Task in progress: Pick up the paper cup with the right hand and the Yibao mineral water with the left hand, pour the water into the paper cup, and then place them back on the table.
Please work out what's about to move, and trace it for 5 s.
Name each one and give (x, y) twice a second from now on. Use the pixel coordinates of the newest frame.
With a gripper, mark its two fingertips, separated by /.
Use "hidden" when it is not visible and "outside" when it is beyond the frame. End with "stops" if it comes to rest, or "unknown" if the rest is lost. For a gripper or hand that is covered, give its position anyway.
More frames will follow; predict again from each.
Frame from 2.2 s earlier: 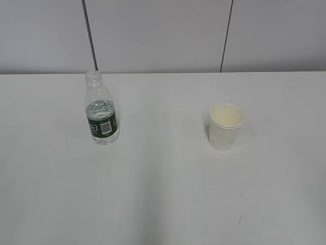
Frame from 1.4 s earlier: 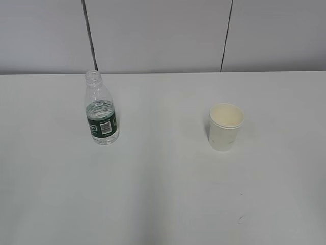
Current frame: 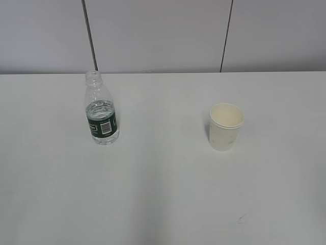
robot's left gripper: outside outside outside outside outside outside outside (1, 111)/(13, 114) (25, 125)/(46, 130) (35, 139)/(60, 148) (36, 139)/(60, 148)
robot's right gripper: outside outside outside outside outside outside outside (304, 113)/outside (274, 125)/(297, 123) (266, 136)/(289, 133) (249, 145)/(273, 139)

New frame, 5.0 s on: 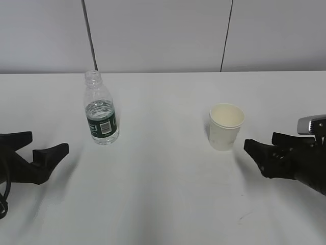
clear water bottle with green label: (101, 110) (101, 110) (101, 110) (101, 110) (101, 110) (101, 110) (101, 110) (101, 110) (99, 107) (96, 100) (93, 94)
white paper cup: (226, 127) (226, 127) (224, 126) (222, 123) (220, 123) (213, 128) (206, 132) (202, 134) (194, 135) (178, 135) (163, 136)
robot's left gripper: (36, 139)/(60, 148) (36, 139)/(59, 148) (36, 139)/(59, 148) (36, 139)/(59, 148) (36, 139)/(59, 148) (42, 130)/(64, 140) (66, 116)/(85, 128) (96, 110)/(114, 120) (102, 111)/(115, 117) (108, 109)/(119, 116) (102, 99)/(112, 110)
robot's right gripper: (249, 145)/(273, 139) (233, 140)/(255, 131) (218, 139)/(237, 129) (213, 134)/(231, 124) (209, 134)/(226, 125) (203, 141)/(217, 130) (199, 144)/(212, 133) (195, 147)/(207, 135) (194, 147)/(207, 135) (177, 152)/(187, 138) (158, 149)/(167, 134)

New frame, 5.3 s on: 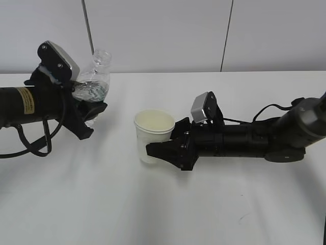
clear water bottle with green label: (92, 90) (82, 86) (82, 87) (82, 89) (80, 89) (77, 88) (76, 88) (75, 89) (76, 93) (78, 96) (78, 96)
white paper cup: (154, 136) (146, 133) (142, 135) (140, 136) (137, 138) (134, 141) (131, 141) (127, 141) stops
robot's left gripper: (93, 93)/(103, 105) (78, 85)/(88, 99) (78, 89)/(86, 104) (77, 91)/(83, 108) (75, 85)/(79, 103) (72, 84)/(74, 102) (70, 84)/(71, 102) (70, 82)/(70, 99) (67, 80)/(66, 97) (71, 86)/(68, 102) (71, 86)/(68, 102)
robot's right gripper: (151, 148)/(159, 133) (140, 146)/(147, 131) (140, 147)/(147, 133) (139, 148)/(145, 134) (140, 150)/(146, 135) (138, 151)/(144, 137) (128, 154)/(134, 138) stops

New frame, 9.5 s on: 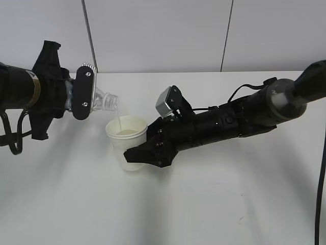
clear water bottle with green label: (77, 95) (80, 96) (82, 100) (79, 89) (80, 78) (76, 81) (73, 87) (72, 89) (71, 91) stops
white paper cup: (128, 142) (128, 136) (130, 134) (142, 126) (160, 113) (179, 93) (197, 77) (207, 83) (214, 92) (215, 96) (215, 98)
robot's left gripper: (70, 84)/(68, 99) (71, 91)/(74, 106) (78, 101)/(86, 113) (78, 94)/(89, 102) (81, 83)/(92, 88) (80, 89)/(90, 91) (80, 93)/(90, 95) (78, 92)/(88, 94) (76, 95)/(86, 97) stops
robot's right gripper: (129, 155)/(135, 140) (128, 148)/(135, 134) (128, 144)/(136, 132) (140, 137)/(148, 126) (156, 122)/(165, 113) (175, 97)/(186, 91) (189, 85)/(203, 80) (199, 92)/(215, 89) (205, 99)/(221, 97) (206, 103)/(223, 101) (206, 105)/(223, 102)

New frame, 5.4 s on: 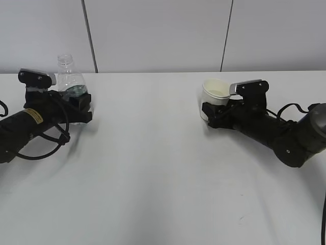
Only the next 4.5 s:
robot's right gripper: (206, 107)/(223, 103) (206, 106)/(222, 102) (205, 107)/(221, 102) (203, 107)/(218, 101) (203, 108)/(218, 102) (203, 109)/(219, 104) (203, 110)/(219, 104) (202, 111)/(219, 105) (202, 113)/(220, 106) (204, 115)/(222, 109)

